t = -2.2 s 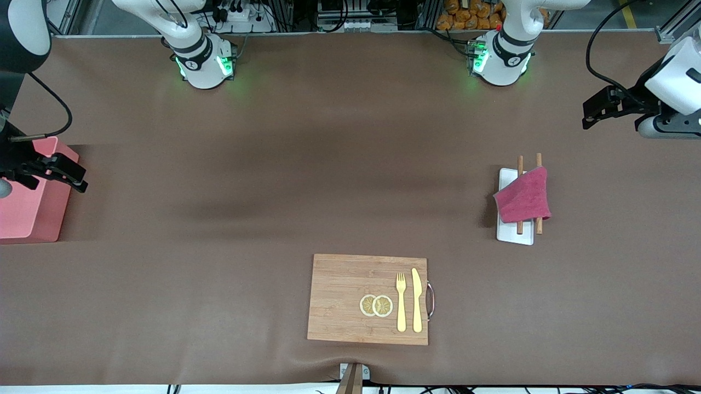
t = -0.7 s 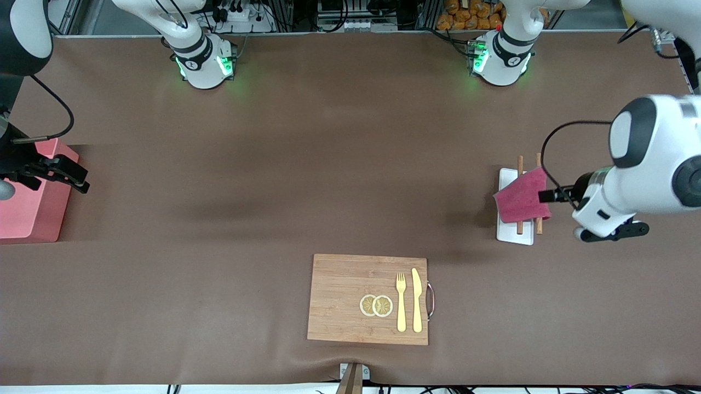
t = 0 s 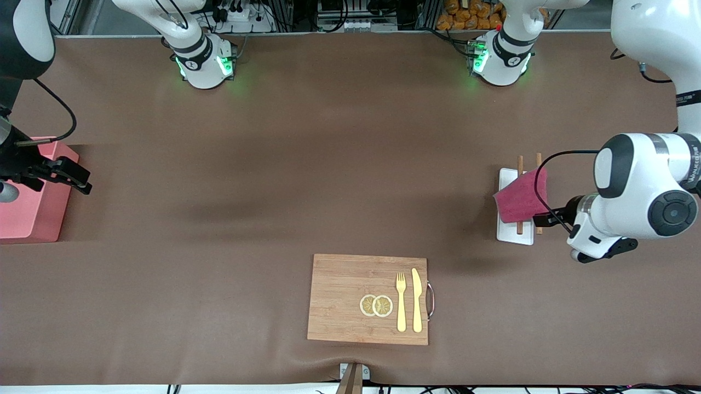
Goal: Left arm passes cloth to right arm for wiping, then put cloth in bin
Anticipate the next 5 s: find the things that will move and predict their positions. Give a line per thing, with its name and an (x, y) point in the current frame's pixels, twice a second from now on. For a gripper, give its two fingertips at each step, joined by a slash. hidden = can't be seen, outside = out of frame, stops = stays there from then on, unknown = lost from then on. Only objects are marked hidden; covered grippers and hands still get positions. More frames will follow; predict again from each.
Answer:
pink cloth: (524, 196) (524, 196) (524, 196) (524, 196) (524, 196) (524, 196) (524, 196) (520, 202) (522, 214) (458, 197) (391, 181)
robot's left gripper: (538, 218)/(572, 207) (527, 221)/(557, 205) (531, 227)/(550, 200) (523, 230)/(529, 198) (528, 230)/(528, 199) (528, 225)/(529, 195) (527, 217)/(528, 201) (529, 211)/(529, 210) (523, 194)/(523, 193) (474, 179)/(475, 178) (396, 159)/(397, 158)
robot's right gripper: (43, 188)/(88, 190) (45, 188)/(89, 191) (45, 189)/(90, 191) (47, 189)/(91, 191) (47, 189)/(91, 192) (48, 189)/(92, 192) (51, 191)/(94, 193) (52, 191)/(95, 194) (40, 181)/(84, 187) (103, 158)/(130, 175) (181, 153)/(201, 181)

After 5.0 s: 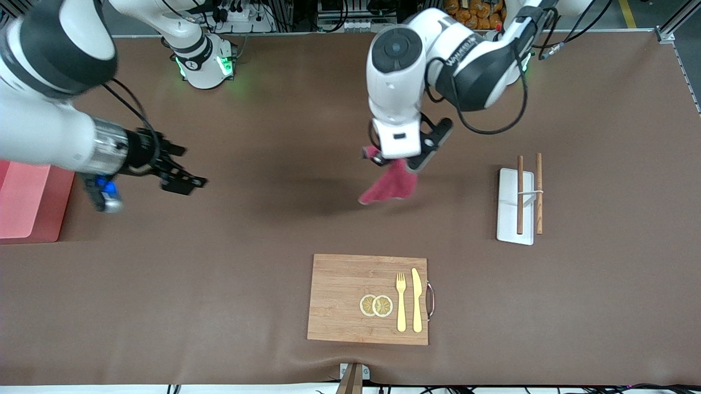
pink cloth: (389, 181) (323, 158) (295, 149) (294, 149) (295, 149) (289, 151) (285, 167) (262, 210) (232, 225) (149, 235) (81, 232)
robot's left gripper: (393, 158)/(394, 157) (318, 132)/(319, 132) (286, 126)/(287, 126) (286, 128)/(287, 127) (286, 128)/(287, 128) (286, 128)/(287, 128) (281, 136)/(300, 128) (358, 193)/(379, 168) (454, 235)/(464, 202) (549, 247)/(564, 215) (604, 232)/(627, 207)
robot's right gripper: (185, 153)/(204, 182) (231, 172)/(241, 208) (279, 157)/(292, 192) (265, 151)/(283, 183) (292, 135)/(307, 155) (295, 149)/(295, 150) (273, 164)/(274, 165) (270, 204)/(270, 204) (235, 221)/(236, 222) (146, 230)/(146, 230) (75, 225)/(76, 224)

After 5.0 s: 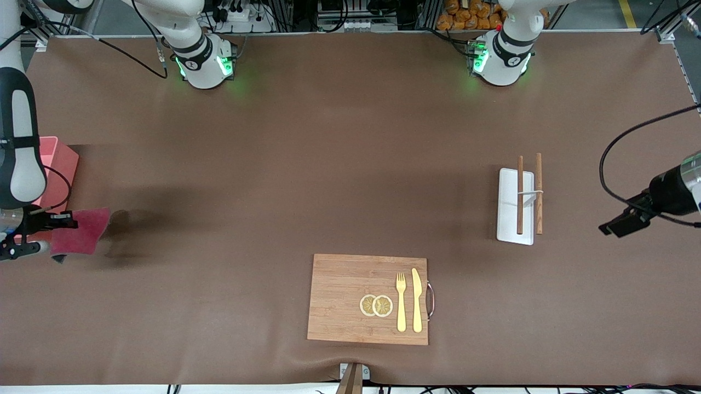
pink cloth: (79, 232) (124, 238) (197, 237) (231, 237) (199, 244) (96, 239) (54, 227) (36, 216) (18, 206) stops
robot's left gripper: (604, 230)/(628, 206) (603, 151)/(643, 142) (566, 119)/(614, 118) (572, 120)/(620, 122) (579, 131)/(627, 131) (580, 132)/(628, 132) (579, 131)/(628, 133) (582, 129)/(630, 134) (582, 129)/(630, 134) (584, 130)/(633, 134) (593, 131)/(642, 134)
robot's right gripper: (74, 225)/(75, 224) (113, 232)/(114, 232) (191, 233)/(192, 233) (251, 224)/(252, 224) (194, 238)/(195, 239) (96, 232)/(97, 232) outside outside outside outside outside

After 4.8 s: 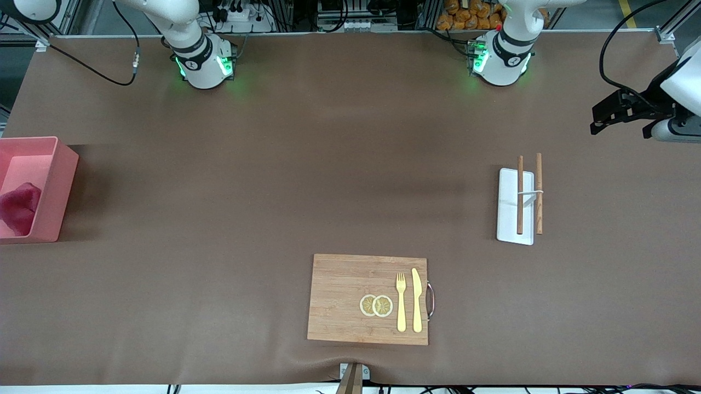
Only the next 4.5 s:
robot's right gripper: outside outside/(23, 214) (69, 231)/(105, 228) (108, 200)/(147, 204) (79, 170)/(120, 176) (63, 166)/(103, 171) (50, 165)/(91, 171) (52, 170)/(95, 175) stops

